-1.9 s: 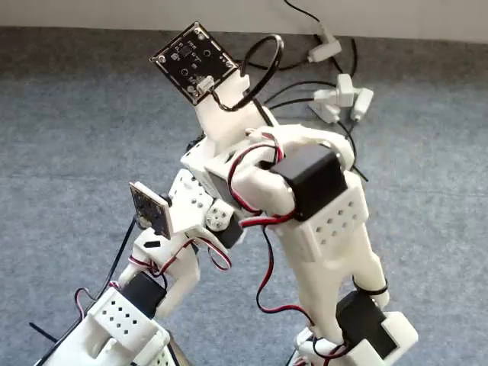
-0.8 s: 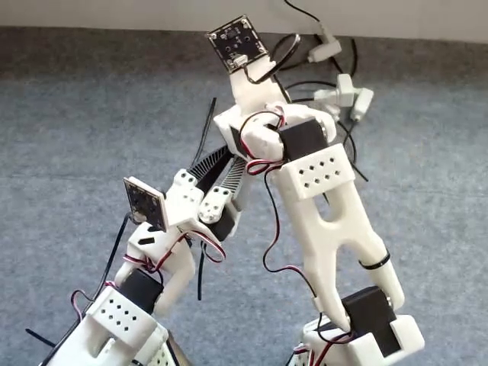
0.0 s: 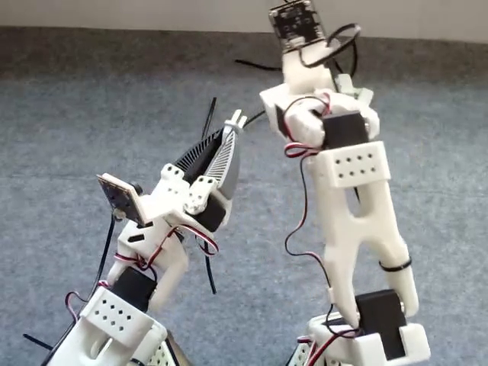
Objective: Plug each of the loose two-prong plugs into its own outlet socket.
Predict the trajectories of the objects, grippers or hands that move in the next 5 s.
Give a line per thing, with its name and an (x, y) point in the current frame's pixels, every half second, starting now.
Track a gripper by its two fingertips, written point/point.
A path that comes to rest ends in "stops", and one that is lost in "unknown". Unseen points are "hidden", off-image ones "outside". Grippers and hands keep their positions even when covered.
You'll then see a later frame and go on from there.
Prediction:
white two-prong plug with black cord: (230, 134) (197, 124) (175, 146) (157, 163) (160, 179) (163, 185) (164, 188) (164, 191) (163, 193) (162, 189) (162, 187)
white outlet socket with black cord: (184, 187) (184, 187) (184, 187) (184, 187) (184, 187) (184, 187) (184, 188) (183, 191) (181, 194) (178, 195) (175, 193)
left gripper: (224, 127)/(234, 132) (191, 112)/(203, 112) (169, 133)/(179, 136) (153, 159)/(163, 155) (156, 185)/(165, 178) (159, 193)/(168, 186) (160, 197)/(169, 190) (160, 200)/(169, 193) (159, 202)/(168, 195) (158, 198)/(168, 192) (156, 192)/(168, 187)
right gripper: (291, 125)/(316, 119) (323, 120)/(348, 117) stops

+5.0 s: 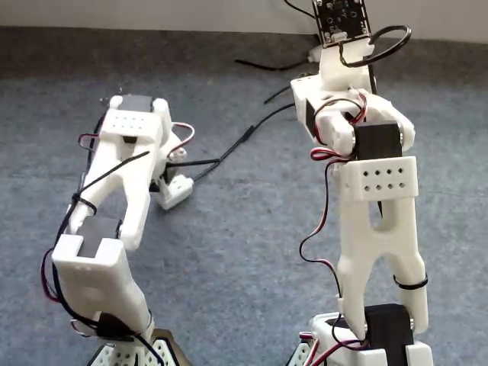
white two-prong plug with black cord: (162, 187) (158, 200) (158, 201) (158, 201) (158, 201) (157, 201) (156, 201) (155, 201) (155, 205) (155, 215) (172, 201)
white outlet socket with black cord: (175, 193) (169, 201) (169, 201) (169, 201) (169, 201) (169, 201) (168, 201) (167, 201) (170, 204) (176, 211) (201, 207)
left gripper: (156, 192)/(168, 187) (151, 194)/(171, 188) (150, 167)/(171, 168) (150, 127)/(175, 127) (130, 90)/(157, 87) outside outside outside (0, 163)/(5, 159) stops
right gripper: (323, 120)/(348, 117) (323, 120)/(348, 117) (323, 120)/(348, 117) (331, 121)/(356, 120) (303, 132)/(328, 131) (247, 157)/(267, 150) (219, 179)/(227, 166) (192, 201)/(188, 182) (177, 216)/(167, 195) (182, 221)/(174, 203) (201, 216)/(198, 196)

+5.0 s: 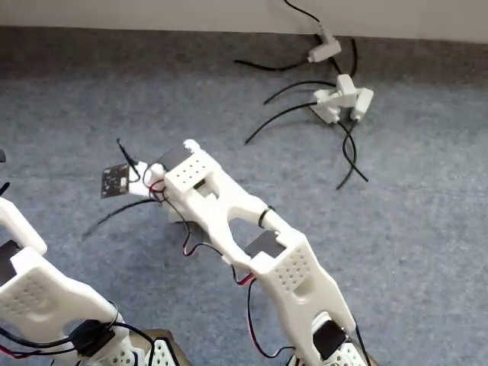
white two-prong plug with black cord: (172, 201) (196, 202) (196, 202) (196, 202) (196, 202) (197, 199) (210, 197) (279, 147) (300, 101) (304, 85) (306, 80)
white outlet socket with black cord: (201, 207) (217, 213) (217, 213) (217, 214) (217, 214) (217, 212) (229, 210) (300, 161) (321, 114) (324, 97) (325, 90)
white socket and plug assembly: (343, 93) (343, 93) (343, 93) (343, 93) (343, 93) (343, 93) (343, 93) (343, 93) (343, 93) (347, 88) (350, 85)
left gripper: (0, 163)/(5, 160) (0, 169)/(8, 165) (0, 169)/(8, 165) (1, 172)/(12, 168) (7, 172)/(20, 167) (8, 171)/(21, 166) (9, 171)/(22, 166) (12, 171)/(25, 167) (21, 172)/(34, 168) (36, 169)/(49, 165) (55, 154)/(69, 150)
right gripper: (201, 216)/(198, 196) (215, 193)/(229, 166) (223, 183)/(253, 175) (209, 200)/(241, 191) (204, 205)/(236, 199) (208, 211)/(230, 209) (220, 212)/(239, 212) (291, 164)/(310, 166) (313, 117)/(331, 119) (315, 99)/(334, 101) (316, 87)/(341, 88)

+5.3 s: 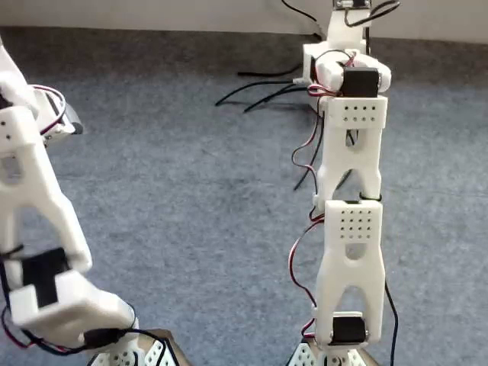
left gripper: (69, 136)/(82, 131) (86, 162)/(105, 162) (118, 194)/(134, 195) (156, 221)/(168, 221) (145, 238)/(154, 240) (135, 246)/(144, 247) (128, 253)/(137, 254) (133, 259)/(142, 259) (138, 265)/(147, 265) stops
right gripper: (315, 79)/(349, 79) (327, 50)/(370, 53) (361, 8)/(435, 11) (353, 130)/(397, 131) (335, 204)/(357, 204) (327, 228)/(342, 227) (320, 249)/(331, 247) (319, 259)/(329, 257) (319, 268)/(328, 267) stops

